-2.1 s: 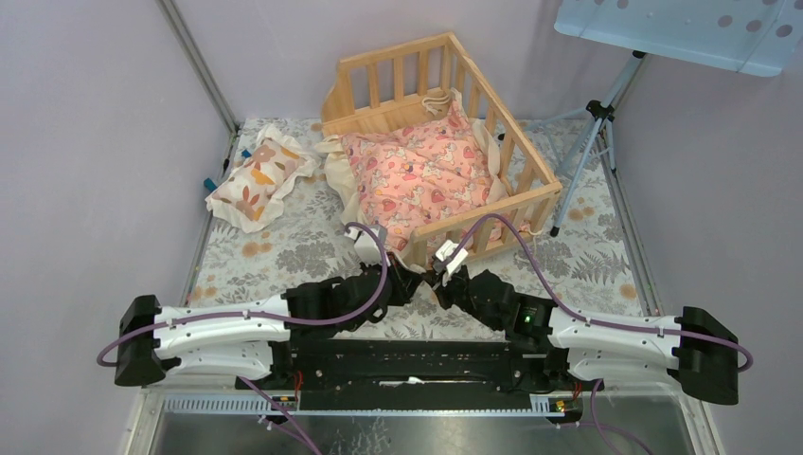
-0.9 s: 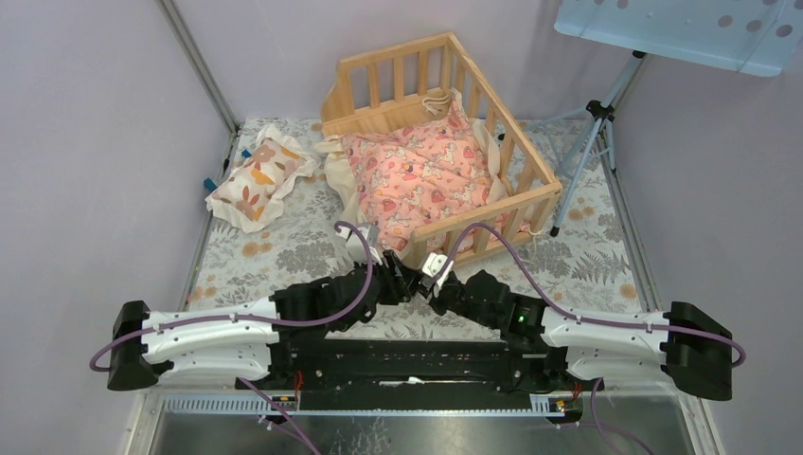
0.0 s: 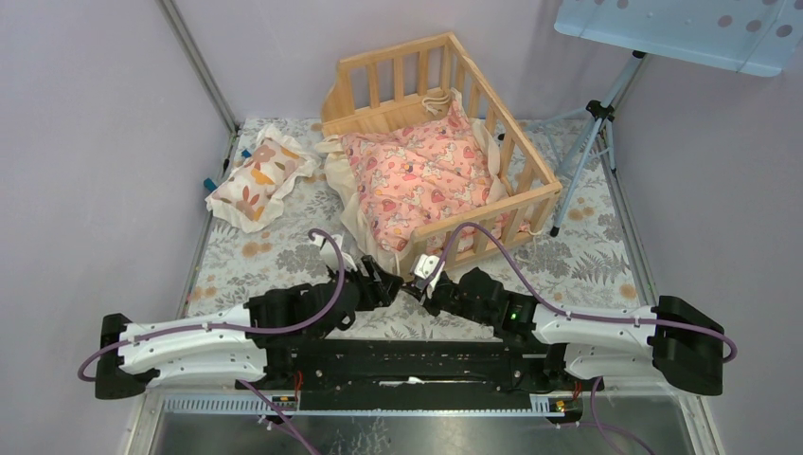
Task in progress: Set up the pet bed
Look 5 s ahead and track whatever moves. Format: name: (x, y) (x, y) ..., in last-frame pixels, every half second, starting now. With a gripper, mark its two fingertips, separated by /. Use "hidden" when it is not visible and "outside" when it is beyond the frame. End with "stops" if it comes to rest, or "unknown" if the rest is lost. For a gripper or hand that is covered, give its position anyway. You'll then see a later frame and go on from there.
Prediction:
cream tie cord: (398, 265) (396, 274) (395, 275) (392, 275) (390, 276) stops
robot's left gripper: (380, 281)/(401, 279) (364, 280)/(386, 274) (366, 275)/(383, 270) (374, 264)/(376, 262) (376, 266)/(376, 266) (359, 265)/(366, 262) (363, 261)/(370, 260) (371, 267)/(378, 266) (370, 267)/(375, 265) (377, 280)/(383, 276) (373, 278)/(379, 273)

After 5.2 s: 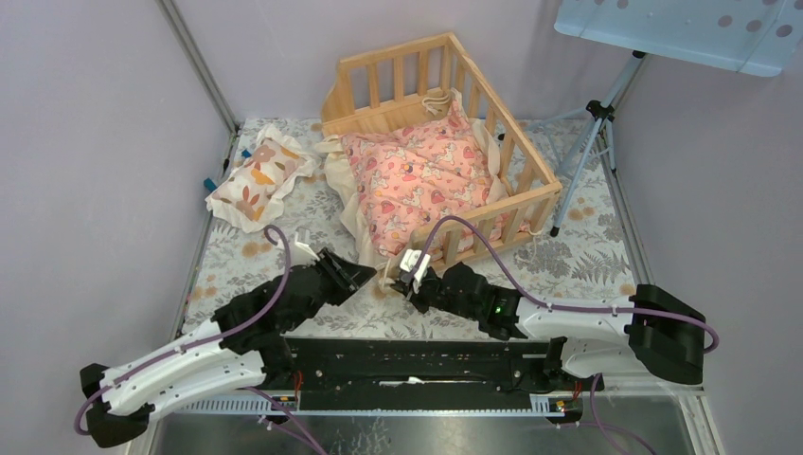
robot's left gripper: (369, 274)/(374, 270) (371, 274)/(375, 270) (382, 286)/(382, 285) (384, 298)/(385, 297) (374, 289)/(374, 288) (368, 285)/(377, 277) (361, 281)/(374, 270) (363, 276)/(377, 263) (375, 271)/(386, 260) stops

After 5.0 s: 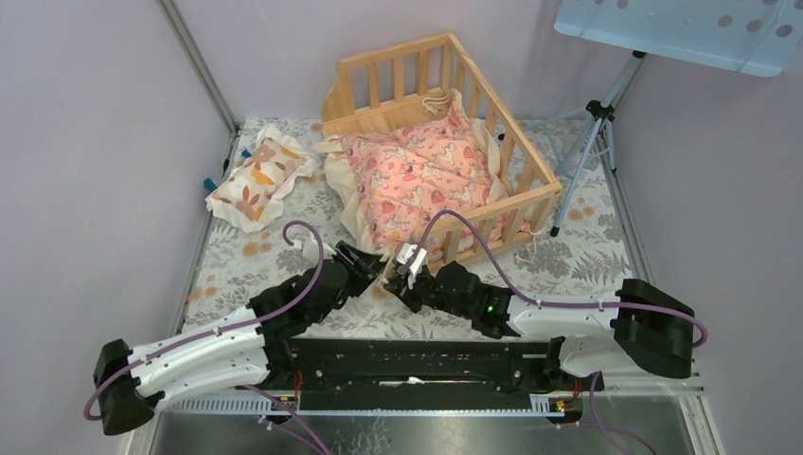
cream tie cord: (386, 269) (386, 268) (383, 271) (384, 276) (391, 276) (393, 276) (395, 275) (395, 275) (395, 274) (396, 275) (402, 276)
robot's left gripper: (380, 268)/(387, 259) (379, 269)/(386, 261) (382, 266)/(384, 264) (381, 267)/(382, 266) (380, 269)/(380, 269) (376, 267)/(376, 266) (376, 267)/(377, 266) (376, 267)/(377, 266) (376, 267)/(377, 266) (373, 276)/(373, 276) (368, 285)/(368, 285)
robot's right gripper: (384, 283)/(385, 283) (378, 280)/(379, 279) (377, 279)/(377, 278) (380, 289)/(388, 275) (404, 291)/(414, 274) (403, 287)/(414, 272) (413, 287)/(426, 270) (407, 295)/(420, 278) (406, 288)/(412, 280) (411, 274)/(411, 274) (436, 276)/(436, 276)

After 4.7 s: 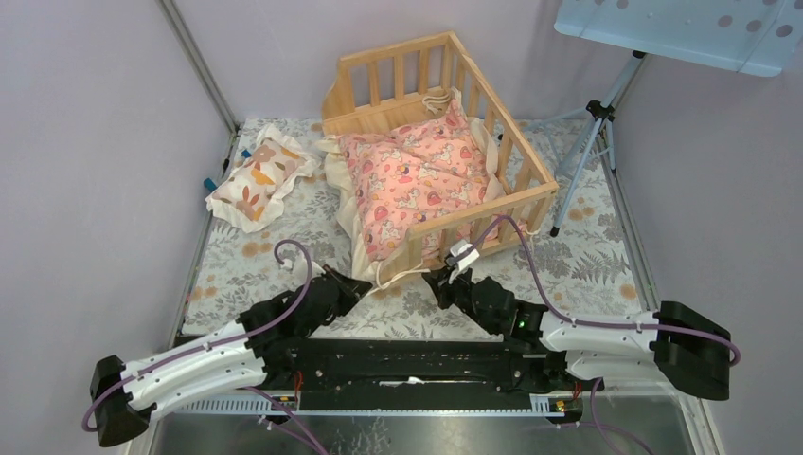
cream tie cord: (397, 277) (406, 275) (406, 275) (406, 275) (406, 275) (408, 275) (412, 274) (413, 275) (412, 274) (407, 272) (399, 273)
robot's left gripper: (369, 285)/(369, 284) (365, 291)/(368, 288) (367, 294)/(372, 290) (379, 304)/(398, 311) (367, 295)/(399, 302) (370, 281)/(399, 285) (381, 285)/(388, 286) (378, 287)/(379, 287) (369, 289)/(370, 289) (365, 285)/(365, 285) (354, 287)/(356, 286)
robot's right gripper: (424, 272)/(424, 272) (442, 277)/(442, 277) (444, 278)/(444, 278) (444, 279)/(444, 279) (444, 278)/(444, 278) (442, 279)/(442, 279) (442, 279)/(442, 279) (442, 279)/(442, 279) (451, 276)/(451, 276) (458, 274)/(458, 274) (456, 278)/(464, 275)

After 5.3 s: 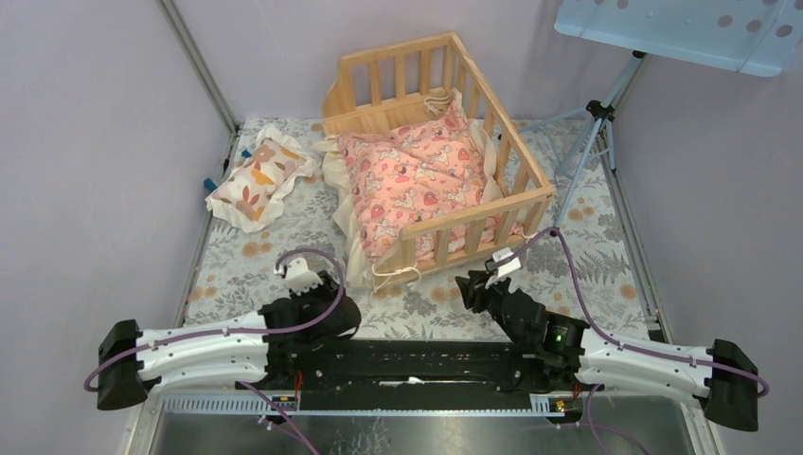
wooden slatted pet bed frame: (434, 161) (434, 161) (434, 161) (434, 161) (434, 161) (433, 162) (426, 166) (408, 173) (391, 178) stops
pink patterned cushion with cream frill: (413, 186) (413, 186) (413, 186) (413, 186) (413, 186) (412, 187) (408, 192) (395, 199) (382, 205) (379, 205) (364, 200)
cream tie cord: (394, 274) (394, 274) (394, 274) (394, 274) (394, 274) (392, 275) (377, 277) (345, 279) (316, 282) hidden hidden
robot's left gripper: (328, 292)/(340, 286) (326, 253)/(345, 247) (343, 223)/(366, 220) (335, 218)/(362, 216) (331, 223)/(358, 221) (329, 224)/(357, 222) (327, 185)/(360, 184) (372, 159)/(407, 164) (455, 145)/(491, 157) (458, 165)/(481, 174) (442, 170)/(449, 173)
robot's right gripper: (457, 276)/(468, 271) (448, 268)/(470, 256) (449, 212)/(481, 207) (494, 123)/(528, 122) (483, 109)/(510, 105) (487, 112)/(493, 110) (478, 131)/(486, 131) (467, 141)/(493, 147) (575, 154)/(604, 165) (569, 170)/(601, 180) (562, 177)/(594, 186)

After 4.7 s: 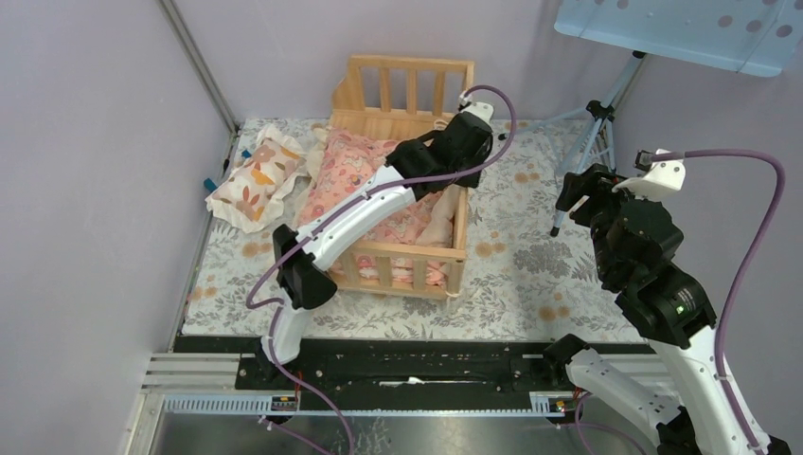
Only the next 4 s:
wooden slatted pet bed frame: (390, 177) (385, 178) (391, 186) (405, 199) (408, 202) (407, 201) (408, 197) (422, 188) (405, 175)
pink patterned cushion with cream frill: (378, 205) (357, 197) (357, 196) (371, 200) (375, 201) (375, 200) (382, 192) (421, 176) (420, 163)
cream tie cord: hidden hidden hidden hidden (326, 317) (324, 316) (305, 293) hidden hidden
robot's left gripper: (464, 168)/(475, 172) (438, 178)/(446, 184) (410, 229)/(413, 240) (403, 224)/(410, 268) (341, 180)/(377, 192) (289, 226)/(329, 218) (278, 216)/(323, 207) (281, 199)/(327, 191) (299, 202)/(345, 198)
robot's right gripper: (568, 172)/(599, 182) (557, 181)/(589, 189) (541, 185)/(575, 190) (504, 124)/(544, 122) (486, 98)/(515, 94) (488, 117)/(493, 115) (503, 129)/(513, 129) (554, 166)/(563, 173) (538, 155)/(547, 162)

